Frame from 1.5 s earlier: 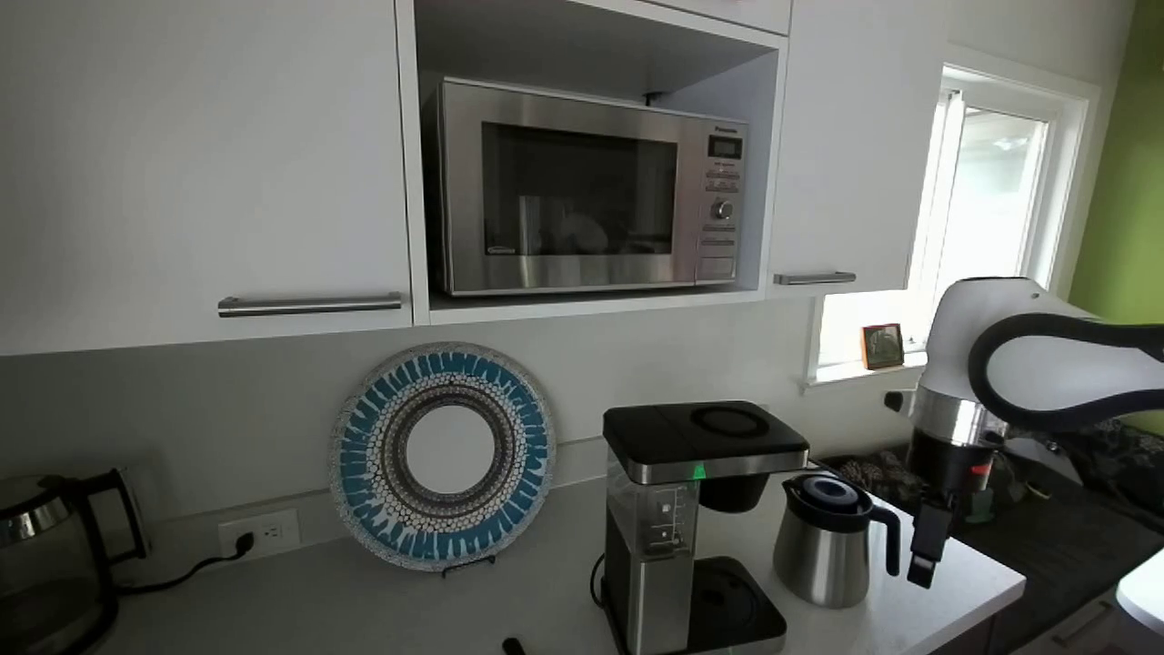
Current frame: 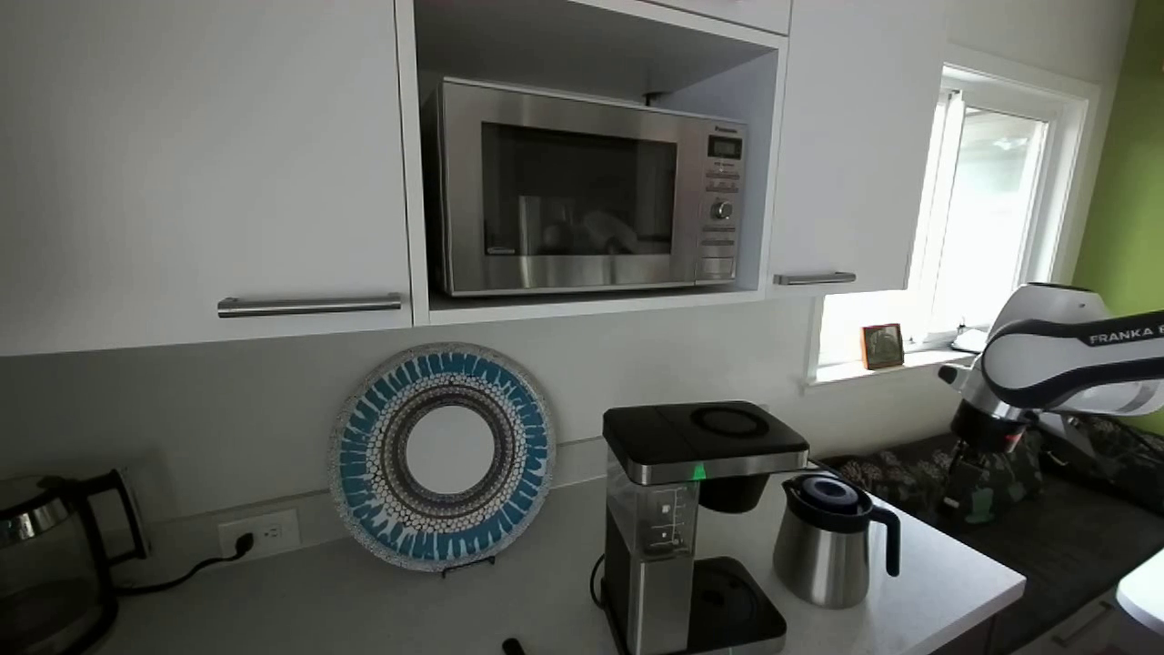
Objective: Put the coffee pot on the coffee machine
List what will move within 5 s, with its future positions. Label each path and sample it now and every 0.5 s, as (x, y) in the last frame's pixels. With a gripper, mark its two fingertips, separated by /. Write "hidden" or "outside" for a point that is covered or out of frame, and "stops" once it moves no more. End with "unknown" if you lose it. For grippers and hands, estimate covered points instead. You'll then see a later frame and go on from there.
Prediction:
gripper: (947, 489)/(942, 515) (941, 504)/(944, 531) (914, 507)/(917, 532) (907, 511)/(906, 535) (889, 512)/(891, 534) (876, 520)/(877, 532) (871, 517)/(873, 531) (865, 517)/(867, 527) (864, 530)/(865, 532) stops

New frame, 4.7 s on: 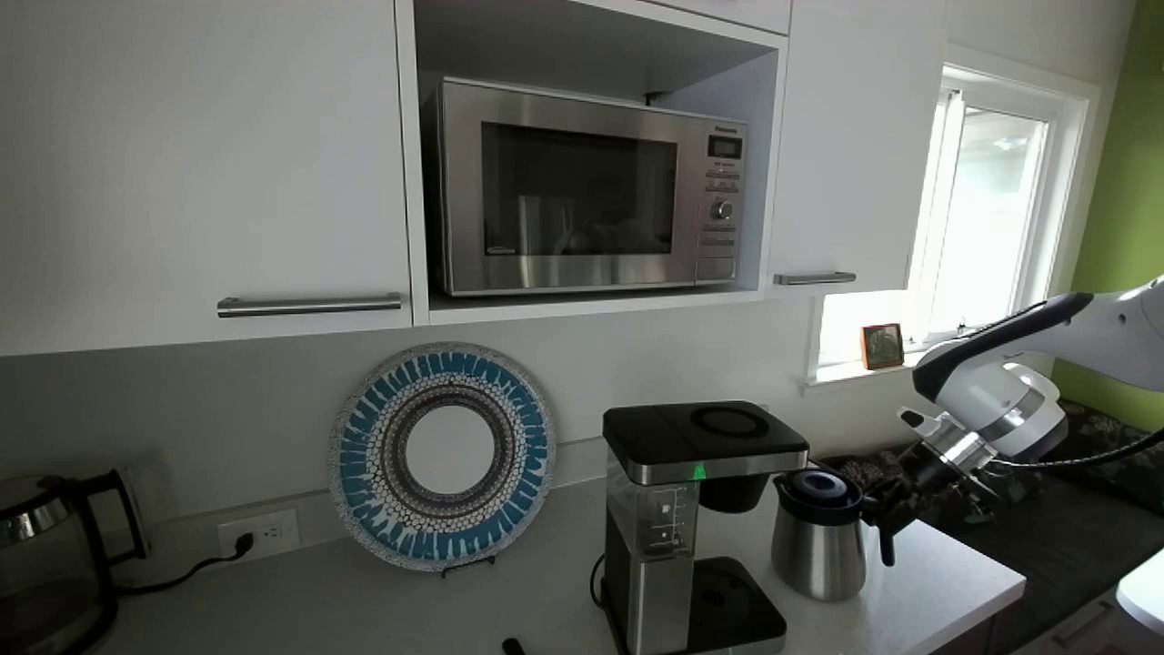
gripper: (857, 530)/(857, 530) (856, 532)/(856, 532) (851, 527)/(851, 527) (849, 523)/(849, 523) (853, 518)/(854, 520) (855, 511)/(862, 521) (853, 496)/(865, 512) (859, 503)/(869, 517) (860, 511)/(869, 521) (859, 512)/(866, 520) (850, 510)/(857, 519)

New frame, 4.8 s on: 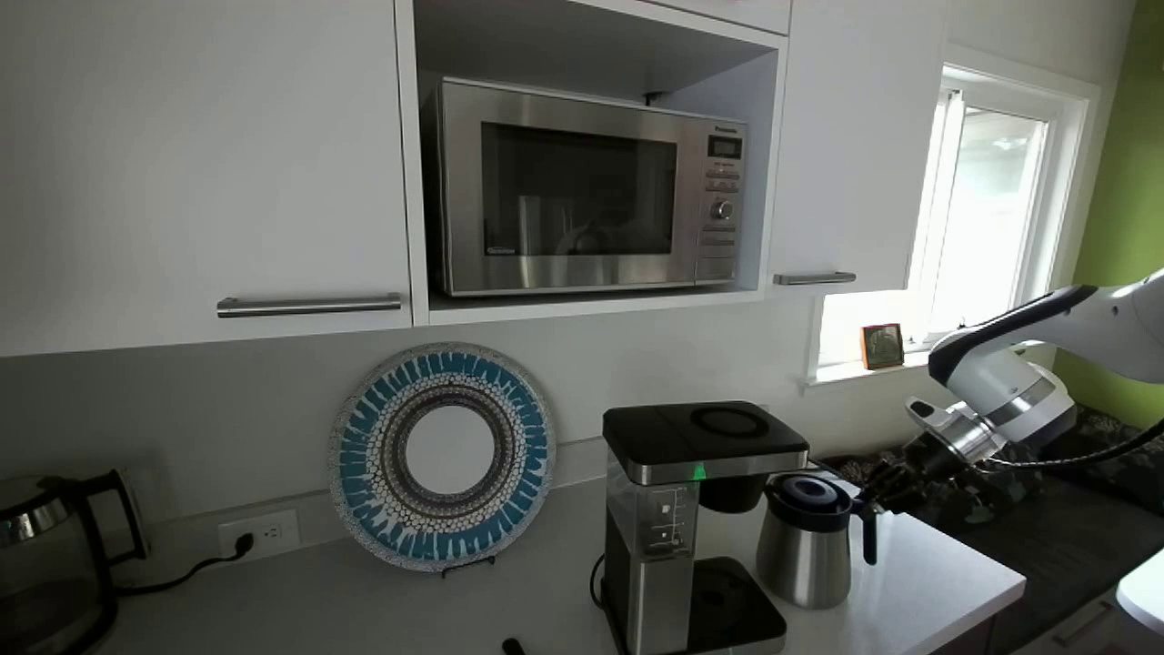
gripper: (853, 511)/(860, 519) (849, 508)/(857, 516) (851, 507)/(859, 515) (856, 511)/(866, 521) (850, 508)/(871, 528) (851, 525)/(859, 534) (852, 534)/(853, 535) (848, 533)/(848, 533) (836, 518)/(836, 518) stops

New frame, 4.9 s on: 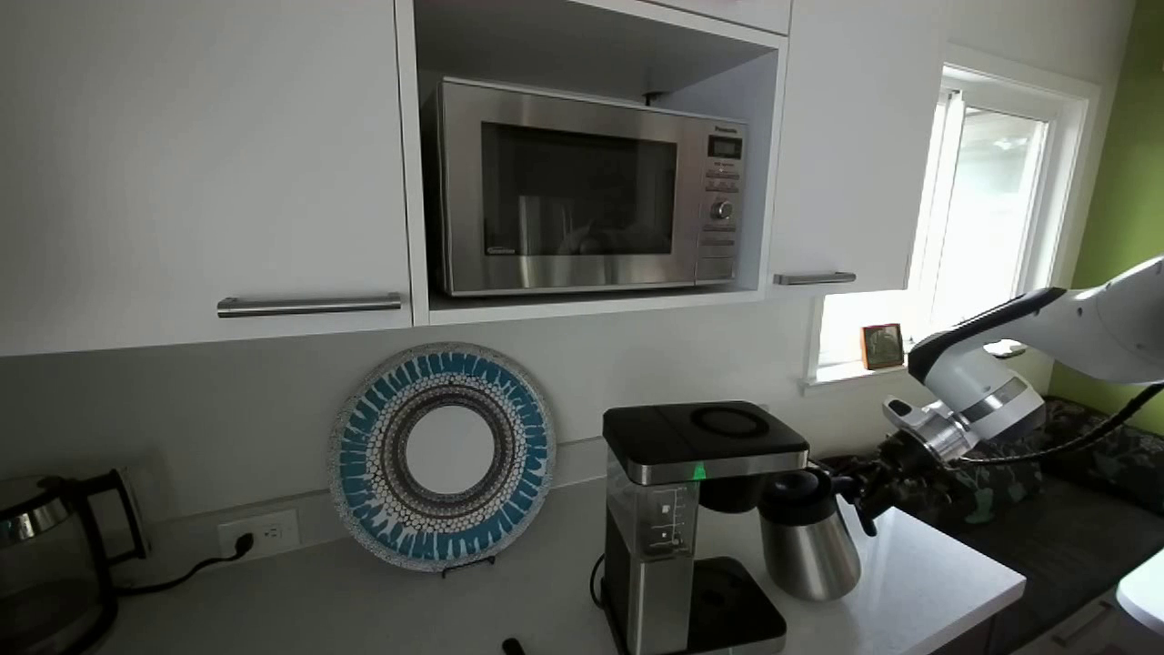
steel coffee pot with black handle: (809, 533) (816, 536) (814, 538) (811, 539) (808, 539) (803, 540) (801, 547) (798, 541) (796, 529) (792, 521) (787, 523)
gripper: (831, 511)/(831, 511) (845, 521)/(845, 521) (852, 529)/(852, 529) (848, 515)/(859, 527) (843, 508)/(854, 521) (843, 512)/(850, 519) (837, 516)/(845, 523) (834, 510)/(842, 517) (831, 499)/(840, 506) (830, 490)/(839, 498) (823, 488)/(832, 496)

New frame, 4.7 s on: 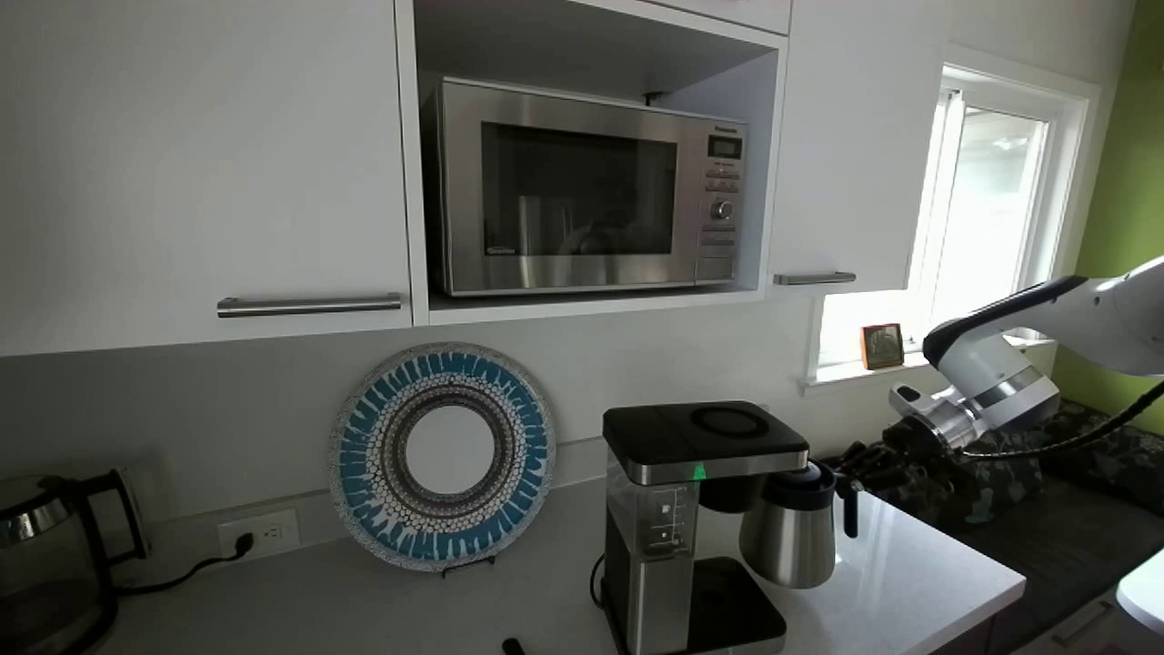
steel coffee pot with black handle: (791, 520) (784, 524) (777, 531) (769, 539) (757, 544) (747, 548) (744, 549) (741, 550) (738, 552) stops
gripper: (828, 489)/(837, 496) (820, 489)/(829, 497) (811, 493)/(821, 501) (802, 500)/(812, 507) (788, 504)/(799, 512) (777, 508)/(788, 516) (770, 510)/(781, 518) (769, 510)/(781, 518) (767, 510)/(779, 519) (760, 513)/(772, 522) (759, 514)/(771, 523)

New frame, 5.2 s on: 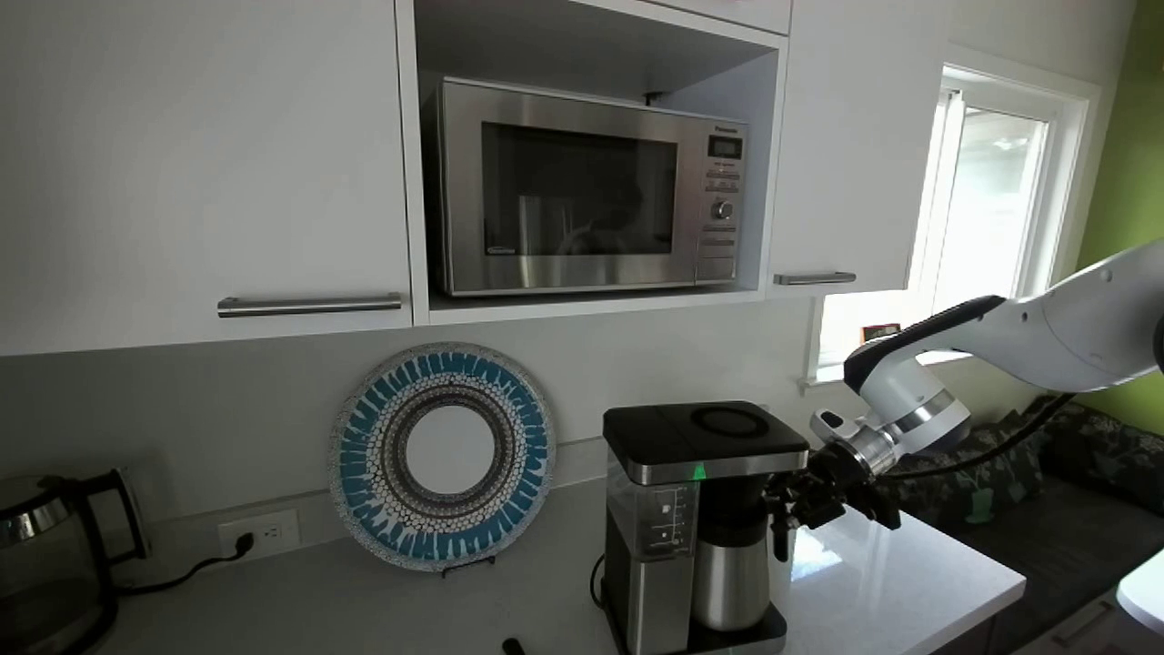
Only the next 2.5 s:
gripper: (755, 519)/(773, 534) (755, 510)/(784, 537) (767, 509)/(801, 537) (801, 495)/(842, 523) (839, 461)/(879, 487) (851, 455)/(889, 478)

